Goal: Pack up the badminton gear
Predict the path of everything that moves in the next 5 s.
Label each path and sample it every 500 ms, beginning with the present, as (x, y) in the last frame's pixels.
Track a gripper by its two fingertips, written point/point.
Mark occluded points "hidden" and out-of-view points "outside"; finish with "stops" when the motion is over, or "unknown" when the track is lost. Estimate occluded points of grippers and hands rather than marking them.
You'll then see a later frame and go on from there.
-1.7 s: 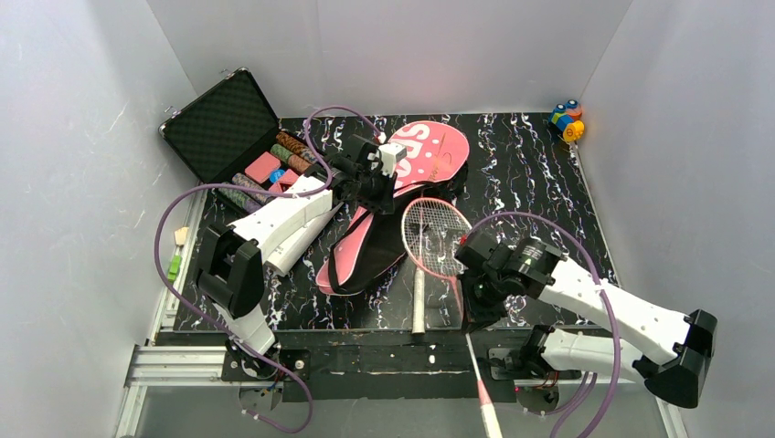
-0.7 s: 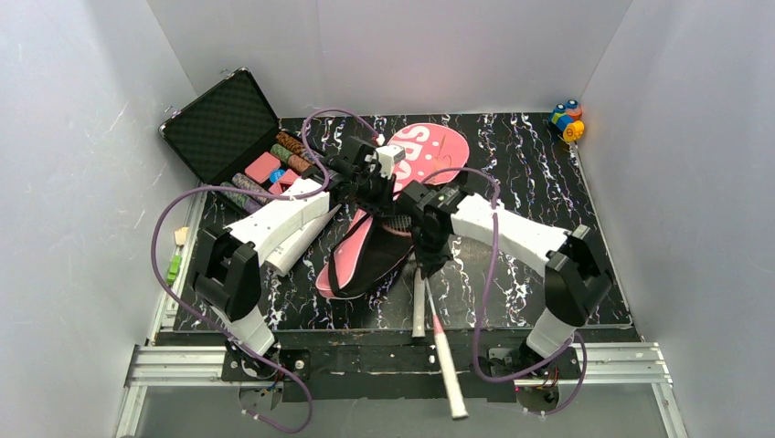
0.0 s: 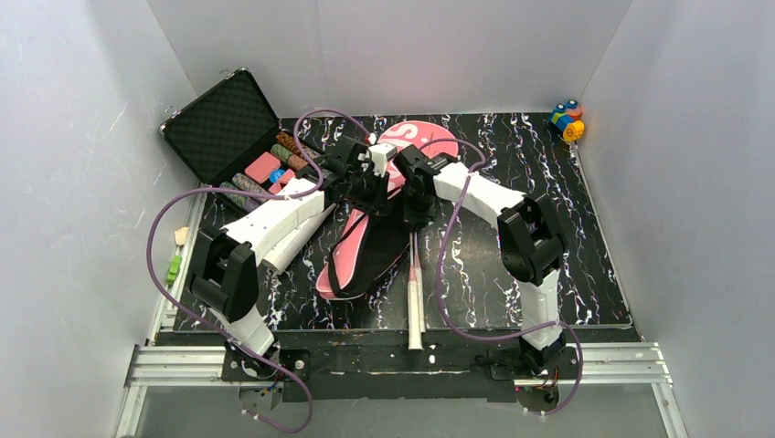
pink racket bag: (390, 207) (391, 209) (392, 214) (393, 215) (400, 221) (408, 227) (414, 232) (413, 235) (409, 237) (411, 243) (412, 246)
pink badminton racket with white grip: (420, 231) (414, 231) (413, 240) (412, 241) (409, 243) (406, 246) (412, 252) (412, 253) stops
robot's left gripper: (389, 213)/(389, 213) (392, 219)/(392, 219) (394, 223)/(394, 223) (395, 224)/(395, 224) (396, 223)/(396, 223) (394, 231)/(408, 240) (405, 220)/(421, 232) (415, 243)/(429, 262) (414, 238)/(430, 258) (400, 260)/(407, 272) (396, 264)/(397, 264)
robot's right gripper: (411, 232)/(411, 232) (406, 218)/(410, 219) (419, 201)/(434, 209) (423, 217)/(435, 227) (424, 217)/(427, 220) (430, 219)/(430, 219) (436, 212)/(436, 212) (438, 209)/(438, 209) (430, 212)/(430, 212) (431, 212)/(431, 212) (450, 185)/(463, 198)

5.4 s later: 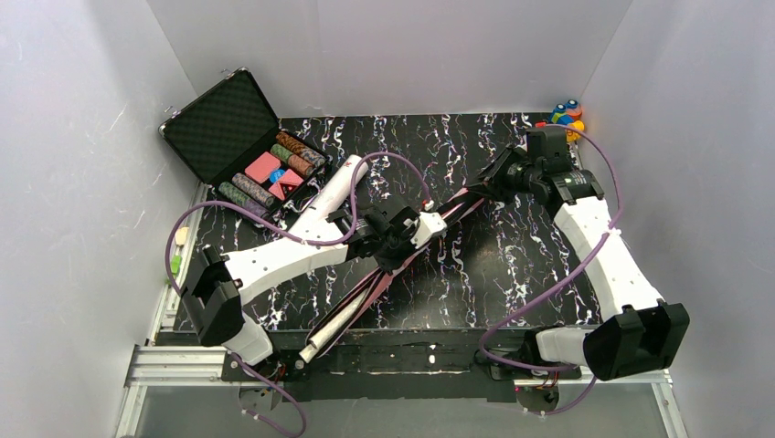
pink badminton racket with white grip: (406, 258) (409, 258) (411, 257) (412, 256) (412, 256) (412, 255) (413, 254) (415, 255) (420, 265) (417, 261) (414, 255)
robot's left gripper: (398, 266)/(398, 266) (401, 263)/(401, 263) (401, 265)/(402, 265) (401, 264)/(401, 265) (401, 265)/(401, 265) (400, 264)/(400, 265) (400, 264)/(400, 264) (401, 255)/(408, 264) (402, 230)/(416, 242) (421, 241)/(433, 247) (427, 240)/(428, 241)
robot's right gripper: (467, 184)/(469, 186) (476, 186)/(489, 196) (496, 193)/(505, 199) (488, 191)/(494, 197) (487, 194)/(490, 198) (486, 202)/(486, 202) (453, 223)/(453, 223) (413, 261)/(413, 261) (415, 263)/(415, 263) (412, 257)/(412, 257) (404, 247)/(404, 247)

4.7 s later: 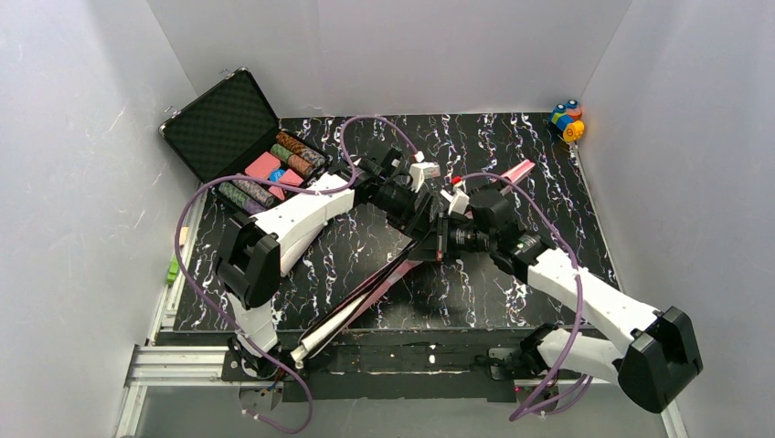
pink racket bag: (419, 253) (422, 256) (402, 242) (396, 221) (394, 202) (396, 204) (392, 207) (400, 201) (417, 216) (398, 225) (381, 242)
pink badminton racket with white grip: (413, 260) (412, 255) (399, 248) (394, 229) (391, 212) (393, 213) (391, 216) (404, 211) (429, 219) hidden hidden
pink badminton racket with white grip: (414, 259) (414, 251) (399, 243) (394, 225) (391, 208) (393, 209) (391, 211) (404, 206) (425, 215) hidden hidden
robot's left gripper: (422, 239)/(432, 245) (426, 239)/(427, 239) (412, 217)/(412, 217) (402, 191)/(403, 191) (399, 189)/(399, 189) (396, 182)/(396, 182) (394, 183)/(395, 183) (393, 182)/(394, 182) (386, 167)/(398, 168) (312, 129)/(340, 151) (328, 169)/(341, 213)
robot's right gripper: (410, 254)/(410, 254) (404, 247)/(404, 247) (397, 241)/(397, 241) (396, 253)/(396, 253) (409, 272)/(410, 271) (399, 235)/(424, 232) (371, 228)/(403, 220) (380, 227)/(388, 225) (413, 223)/(414, 223) (441, 224)/(442, 223) (435, 235)/(436, 234)

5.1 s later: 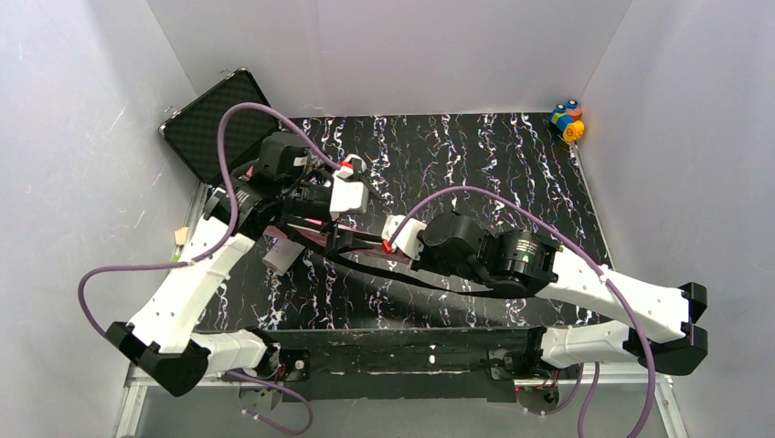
pink racket bag: (378, 246) (375, 252) (373, 246) (368, 249) (364, 251) (363, 256) (364, 238) (363, 243) (359, 247) (354, 240) (352, 239)
robot's left gripper: (378, 201)/(374, 246) (388, 223)/(380, 265) (390, 236)/(387, 250) (394, 232)/(391, 250) (393, 215)/(391, 249) (396, 231)/(393, 255) (396, 229)/(396, 230) (393, 233)/(393, 233) (384, 222)/(384, 223) (367, 215)/(368, 216) (364, 218)/(365, 218)
robot's right gripper: (423, 248)/(424, 247) (413, 249)/(414, 248) (411, 239)/(411, 238) (411, 242)/(411, 241) (412, 248)/(412, 246) (410, 248)/(410, 247) (412, 233)/(413, 232) (411, 220)/(430, 196) (525, 160)/(532, 159) (556, 143)/(556, 143) (545, 166)/(545, 166)

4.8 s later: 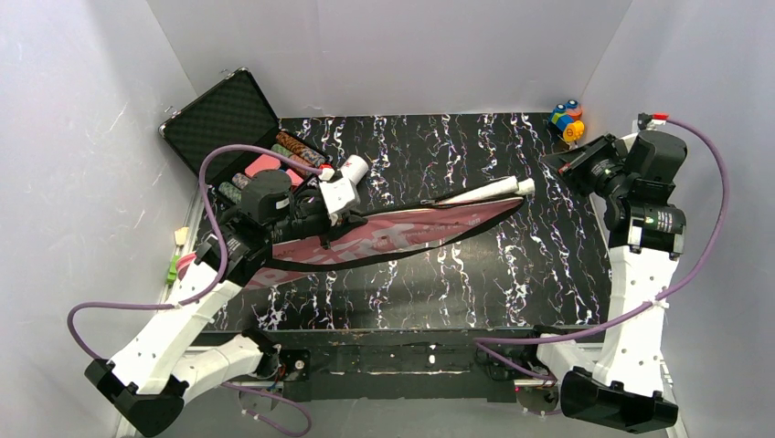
robot's right gripper: (546, 157)/(546, 157) (543, 172)/(543, 172) (536, 178)/(536, 178) (508, 183)/(508, 183) (537, 160)/(543, 166) (477, 188)/(486, 199) (450, 193)/(456, 203) (424, 186)/(432, 193) (440, 174)/(448, 179) (436, 189)/(446, 193) (439, 195)/(452, 199)

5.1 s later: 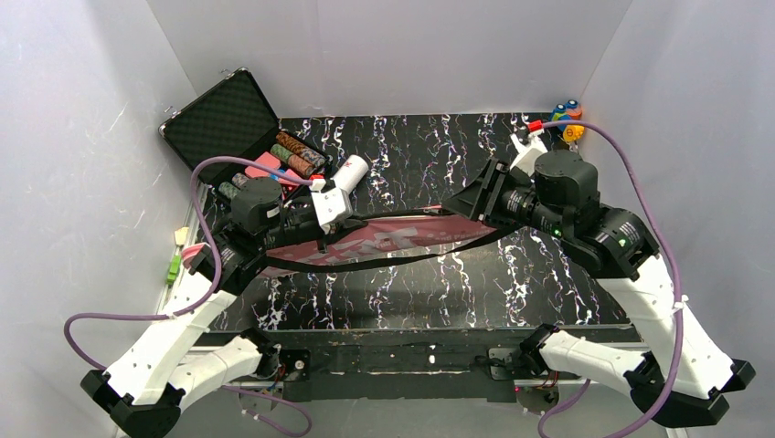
robot's right gripper: (444, 202)/(457, 206) (448, 207)/(463, 212) (437, 191)/(452, 195) (432, 197)/(448, 201) (441, 219)/(455, 223) (429, 218)/(442, 223) (451, 181)/(468, 186) (422, 215)/(434, 220) (413, 184)/(421, 187) (413, 187)/(420, 190) (418, 196)/(424, 199)

